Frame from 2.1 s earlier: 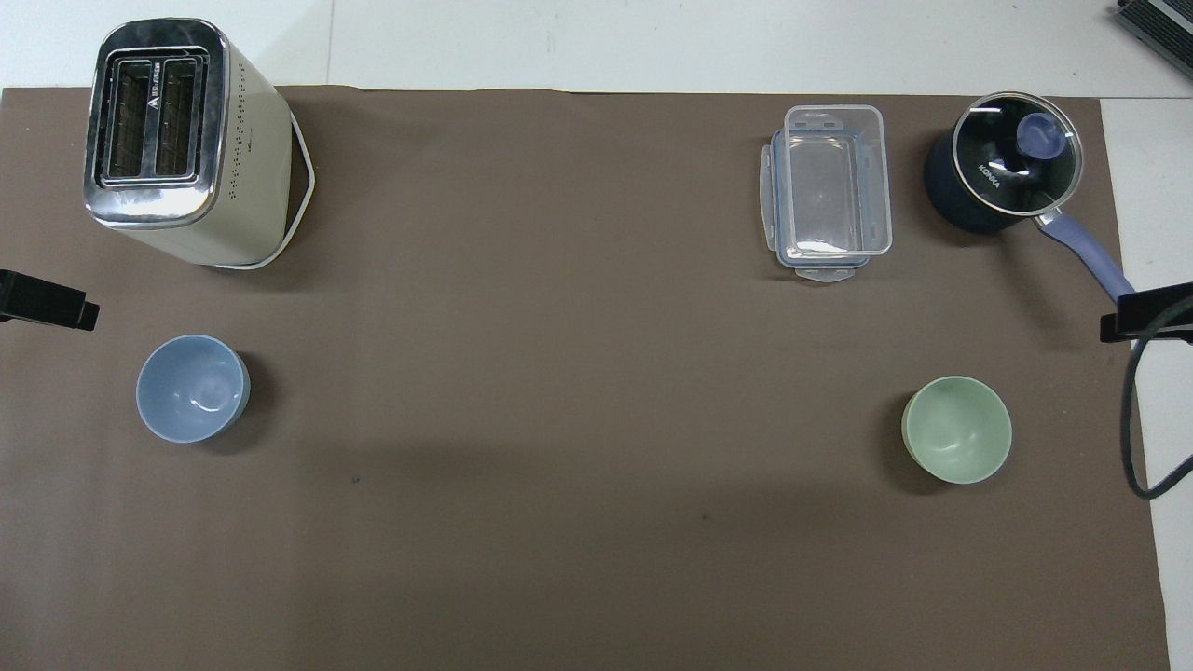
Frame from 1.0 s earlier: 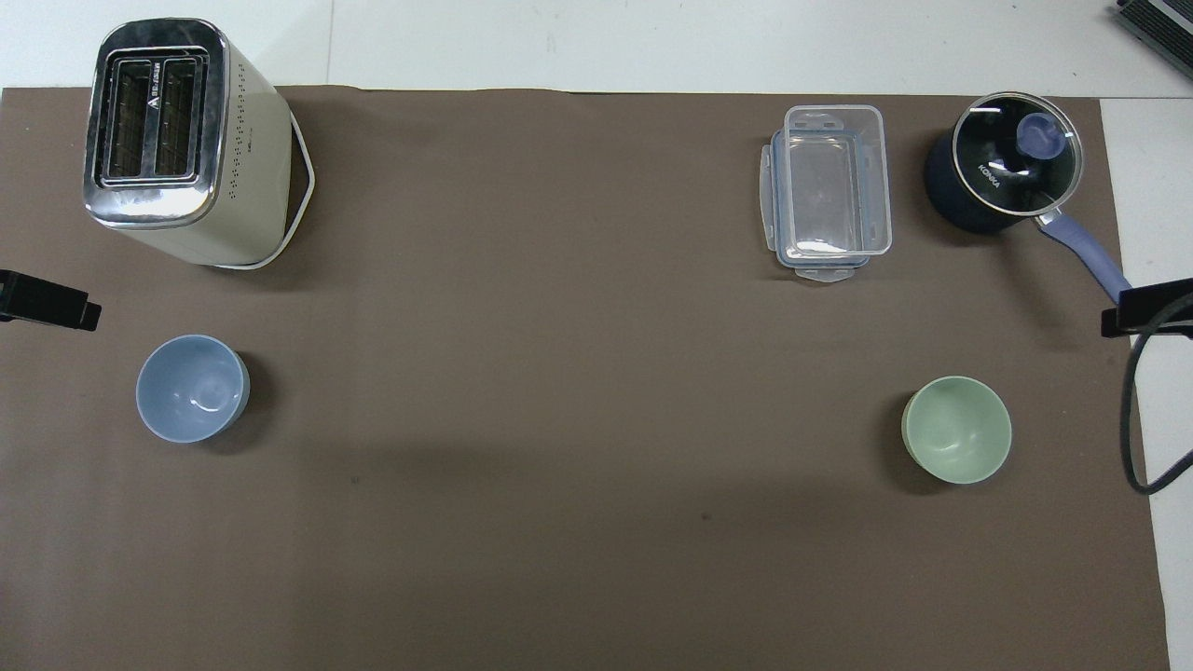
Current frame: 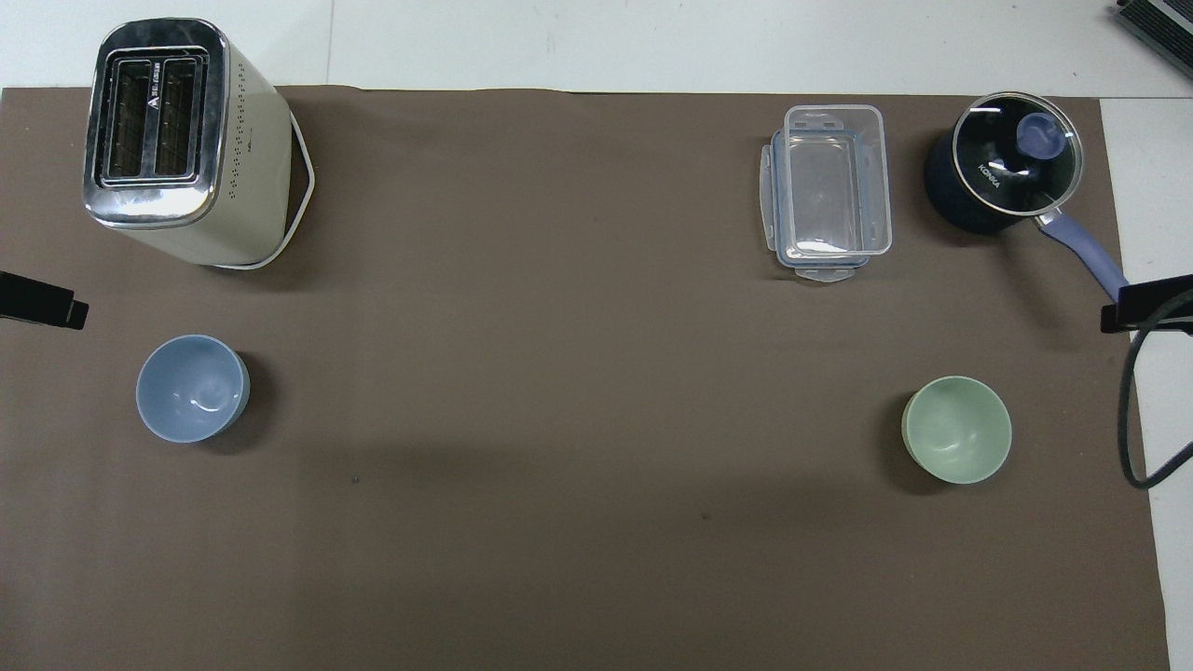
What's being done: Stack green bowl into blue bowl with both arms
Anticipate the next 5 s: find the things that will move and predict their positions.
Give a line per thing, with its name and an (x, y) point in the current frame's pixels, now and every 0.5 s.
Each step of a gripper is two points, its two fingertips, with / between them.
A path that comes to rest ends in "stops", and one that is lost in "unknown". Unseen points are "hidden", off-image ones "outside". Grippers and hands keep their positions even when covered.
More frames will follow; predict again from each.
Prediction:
blue bowl: (192, 388) (192, 388) (192, 388) (192, 388) (192, 388) (192, 388) (196, 394) (218, 402) (299, 400) (426, 397) (546, 413)
robot's left gripper: (68, 310)/outside (64, 309)/outside (43, 321)/outside (76, 349)/outside (154, 371)/(84, 362) (167, 385)/(112, 379) (153, 388)/(150, 388) (149, 389)/(146, 388) (250, 387)/(247, 386) (429, 390)/(426, 390) (516, 410)/(513, 410)
robot's right gripper: outside/(1112, 318) outside/(1113, 318) outside/(1113, 318) outside/(1113, 318) outside/(1112, 318) outside/(1111, 319) outside/(1110, 320) outside/(1106, 323) (1189, 342)/(1091, 335) (1097, 347)/(1018, 356) (1044, 380)/(976, 393)

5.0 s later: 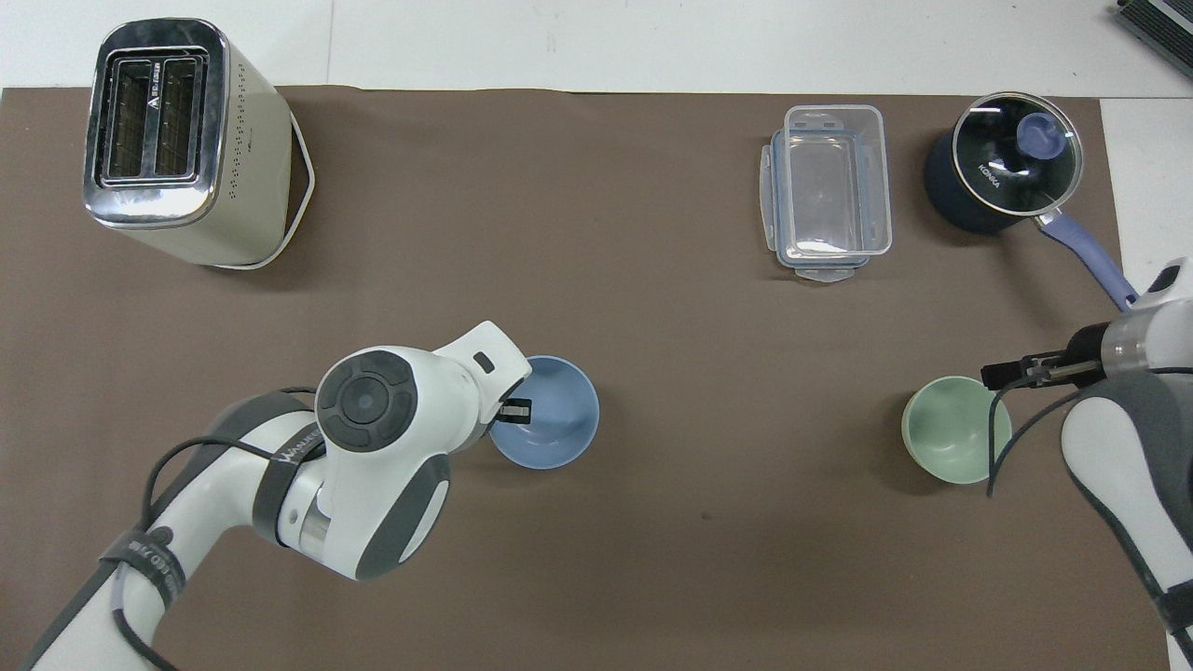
blue bowl: (542, 412) (587, 427) (591, 417) (591, 417) (591, 417) (591, 417) (591, 417) (591, 417) (591, 417) (591, 417) hidden
green bowl: (956, 429) (956, 429) (956, 428) (957, 404) (972, 368) (878, 347) (713, 364) (612, 386) (598, 407) stops
robot's left gripper: (514, 409)/(511, 409) (538, 420)/(535, 419) (549, 409)/(534, 408) (463, 345)/(388, 339) (257, 287)/(158, 275) (178, 263)/(72, 254) (153, 297)/(43, 284) stops
robot's right gripper: (1044, 379)/(975, 391) (1033, 404)/(970, 416) (1009, 411)/(972, 419) (998, 390)/(995, 391) (1018, 352)/(1014, 353) (936, 331)/(932, 332) (761, 358)/(757, 358) (661, 386)/(657, 385) (650, 409)/(646, 409) stops

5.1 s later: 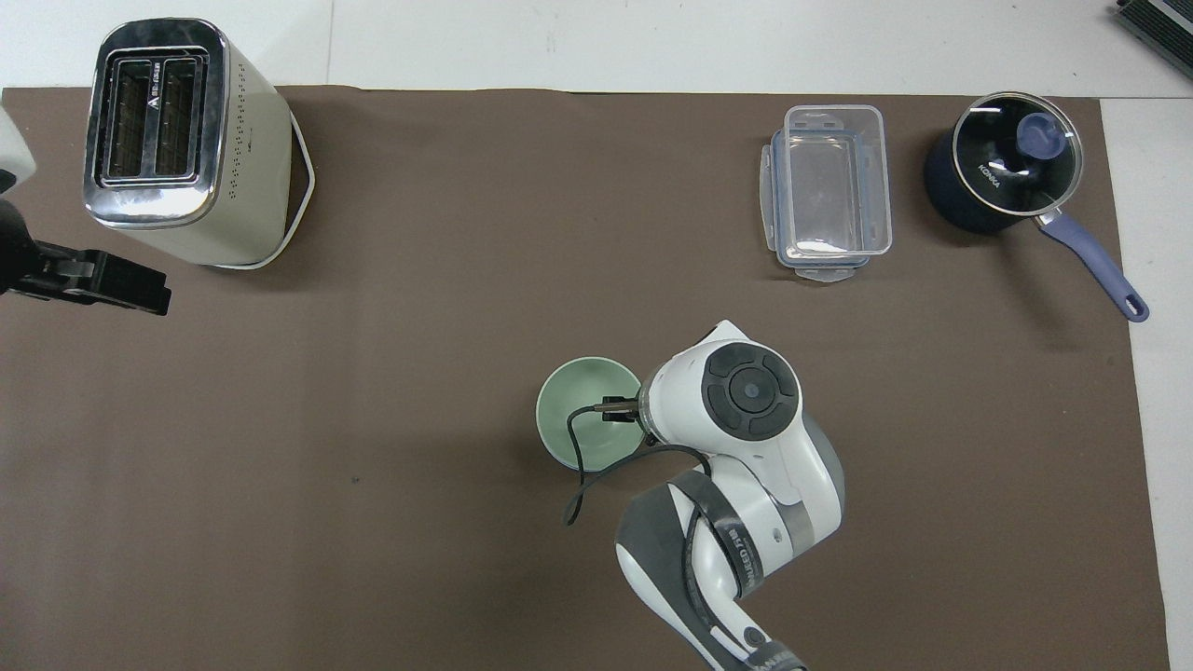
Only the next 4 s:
robot's left gripper: (155, 298)/(45, 285) (155, 298)/(44, 285) (155, 298)/(44, 285) (155, 298)/(44, 285) (155, 298)/(44, 285) (155, 298)/(44, 285) (152, 298)/(42, 285) (126, 298)/(17, 285) (120, 315)/(10, 301)
robot's right gripper: (644, 410)/(640, 410) (641, 414)/(638, 414) (644, 415)/(636, 415) (666, 387)/(621, 385) (774, 320)/(698, 311) (935, 289)/(846, 277) (1049, 301)/(947, 282) (1173, 331)/(1062, 304) (1160, 333)/(1051, 320)

